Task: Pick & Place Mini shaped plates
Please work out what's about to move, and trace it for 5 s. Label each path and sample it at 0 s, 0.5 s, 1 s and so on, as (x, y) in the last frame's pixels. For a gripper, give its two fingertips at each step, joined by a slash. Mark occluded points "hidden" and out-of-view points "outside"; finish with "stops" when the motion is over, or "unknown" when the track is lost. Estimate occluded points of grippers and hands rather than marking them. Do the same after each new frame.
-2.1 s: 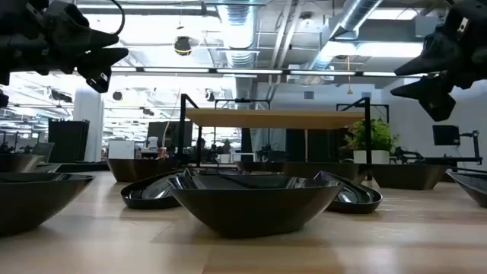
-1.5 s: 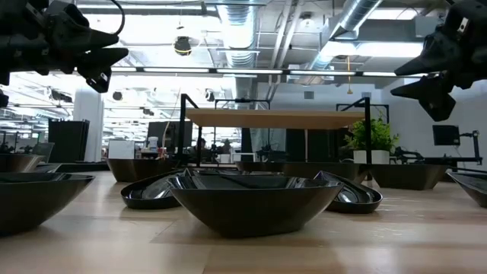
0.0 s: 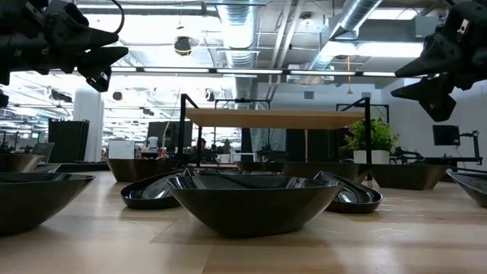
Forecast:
robot's left gripper: (127, 51)/(117, 40) (126, 48)/(118, 35) (133, 62)/(126, 49) (135, 75)/(129, 63) (135, 76)/(129, 63) (135, 75)/(129, 62) (135, 71)/(130, 59) (136, 68)/(130, 55) (136, 66)/(130, 53) (136, 63)/(130, 50) (137, 61)/(130, 48)
robot's right gripper: (397, 77)/(394, 94) (392, 52)/(387, 72) outside/(413, 5) outside outside outside outside outside outside outside outside

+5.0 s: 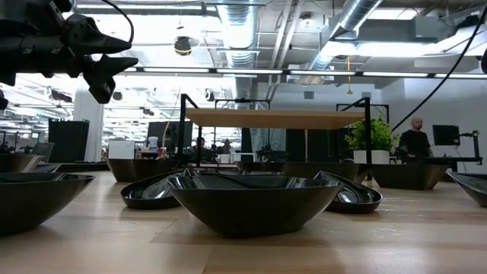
small black plate: hidden hidden hidden hidden hidden hidden hidden (391, 62) (372, 71) (345, 83) (322, 94)
robot's right gripper: outside outside outside outside outside outside outside (421, 67)/(421, 67) (347, 55)/(347, 55) (328, 70)/(328, 70) (322, 99)/(322, 99)

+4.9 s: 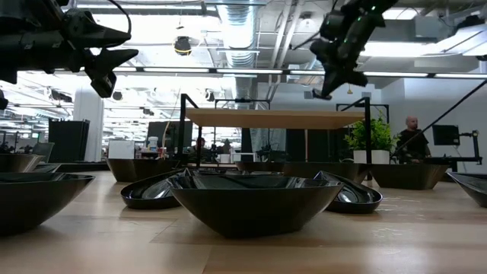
robot's left gripper: (137, 53)/(131, 39) (137, 53)/(131, 39) (137, 52)/(131, 39) (137, 52)/(131, 39) (137, 52)/(131, 38) (137, 52)/(131, 38) (132, 47)/(124, 33) (129, 44)/(119, 29) stops
robot's right gripper: (322, 97)/(322, 97) (326, 112)/(326, 112) (325, 114)/(325, 114) (327, 113)/(330, 115) (342, 56)/(345, 60) (447, 31)/(451, 38) (485, 87)/outside (484, 154)/outside outside outside (485, 162)/outside

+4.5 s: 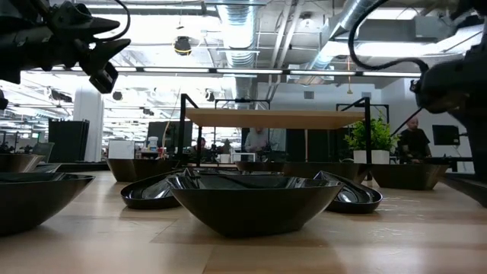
curved black mini dish: (473, 189) (472, 189) (472, 189) (472, 189) (472, 189) (470, 189) (470, 190) (463, 158) (428, 121) (376, 95) (325, 69)
robot's right gripper: outside (485, 162)/outside outside outside outside outside outside (485, 183)/(485, 183) (402, 60)/(402, 60) (336, 47)/(336, 47) (326, 72)/(326, 72)

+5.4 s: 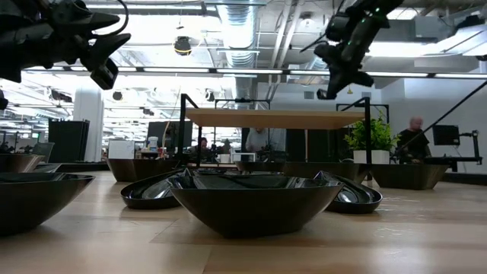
curved black mini dish: (326, 94) (325, 101) (323, 107) hidden hidden hidden hidden hidden hidden hidden hidden
robot's left gripper: (130, 37)/(119, 22) (132, 39)/(123, 24) (132, 38)/(123, 23) (132, 38)/(123, 23) (132, 38)/(123, 23) (132, 38)/(123, 23) (132, 35)/(123, 20) (125, 6)/outside (56, 77)/(62, 53) (70, 109)/(76, 91) (65, 107)/(72, 96)
robot's right gripper: (327, 98)/(327, 98) (327, 105)/(327, 105) (325, 111)/(325, 111) (328, 112)/(328, 112) (327, 111)/(329, 112) (333, 80)/(335, 81) (361, 51)/(361, 51) (370, 36)/(370, 37) stops

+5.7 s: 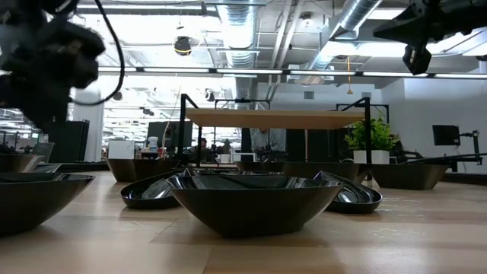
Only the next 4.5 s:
shallow black mini plate: (40, 170) (40, 170) (40, 170) (40, 170) (40, 170) (40, 170) (42, 170) (51, 159) (89, 127) (196, 59)
robot's left gripper: (44, 137)/(57, 129) (29, 157)/(40, 152) (31, 163)/(43, 158) (27, 174)/(38, 171) (27, 176)/(39, 173) (29, 175)/(41, 171) (31, 175)/(38, 173) (35, 173)/(36, 173) (102, 115)/(103, 115) (207, 57)/(207, 57)
robot's right gripper: (372, 35)/(371, 36) (371, 35)/(371, 36) (371, 35)/(371, 36) (371, 35)/(371, 36) (371, 35)/(371, 36) (371, 35)/(371, 36) (371, 35)/(371, 36) (371, 35)/(371, 36) (370, 34)/(370, 35) (347, 8)/(346, 8)

